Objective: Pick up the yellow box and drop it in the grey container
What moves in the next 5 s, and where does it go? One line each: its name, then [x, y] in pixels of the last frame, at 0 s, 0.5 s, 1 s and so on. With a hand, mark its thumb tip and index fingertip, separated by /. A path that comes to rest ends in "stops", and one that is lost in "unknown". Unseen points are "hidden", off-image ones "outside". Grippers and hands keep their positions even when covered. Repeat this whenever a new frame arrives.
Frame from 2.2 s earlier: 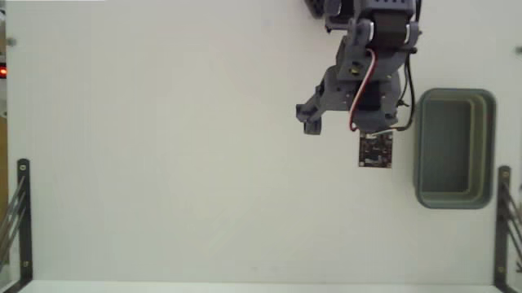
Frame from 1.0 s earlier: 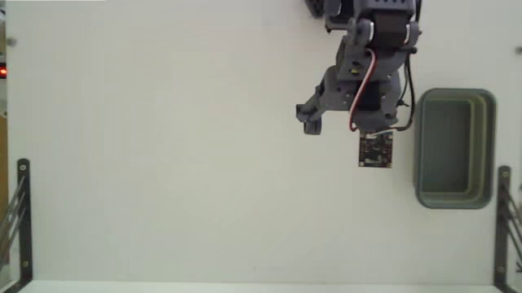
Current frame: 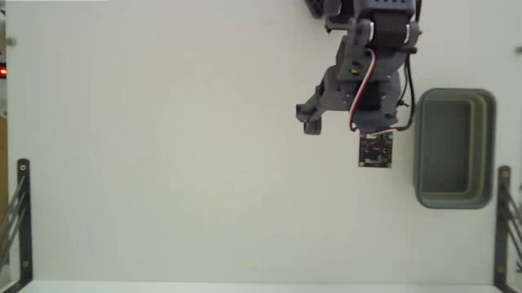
yellow box: hidden hidden hidden hidden hidden hidden hidden [235, 142] [323, 187] [319, 191] [319, 191]
human hand: outside outside outside outside outside outside outside [255, 117]/[216, 164] [327, 157]/[304, 213] [276, 80]/[256, 136] outside

